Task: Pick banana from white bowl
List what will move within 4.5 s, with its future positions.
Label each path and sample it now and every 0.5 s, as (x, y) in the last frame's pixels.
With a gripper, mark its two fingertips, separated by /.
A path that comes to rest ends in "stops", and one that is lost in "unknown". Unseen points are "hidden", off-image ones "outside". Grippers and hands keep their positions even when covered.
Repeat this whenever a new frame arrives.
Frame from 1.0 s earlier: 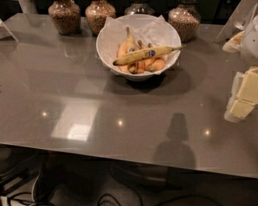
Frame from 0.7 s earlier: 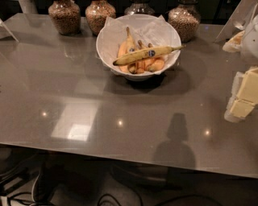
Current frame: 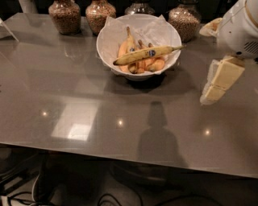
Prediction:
robot gripper: (205, 102)/(200, 33) (183, 81)/(180, 15) (182, 79)/(181, 13) (166, 65)/(167, 18) (152, 54)/(154, 33) (147, 62)/(150, 35) (144, 65)/(147, 37) (142, 64)/(145, 40) (143, 65)/(146, 43) (144, 64)/(146, 44)

